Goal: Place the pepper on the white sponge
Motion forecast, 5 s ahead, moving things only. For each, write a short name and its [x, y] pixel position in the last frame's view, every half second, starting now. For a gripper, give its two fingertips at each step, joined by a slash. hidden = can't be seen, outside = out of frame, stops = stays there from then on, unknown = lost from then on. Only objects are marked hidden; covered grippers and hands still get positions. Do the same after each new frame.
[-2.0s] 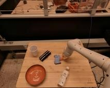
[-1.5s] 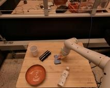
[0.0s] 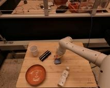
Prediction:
small red-orange pepper: [56, 57] [56, 58] [55, 58] [55, 58] [55, 58] [55, 59] [55, 59] [56, 59] [56, 59] stops
robot's right gripper: [58, 57]/[57, 56] [58, 57]/[57, 56] [57, 58]/[56, 56] [58, 59]/[56, 55] [57, 58]/[56, 56] [57, 58]/[56, 56] [57, 58]/[56, 57] [57, 58]/[57, 57] [58, 59]/[57, 58] stops

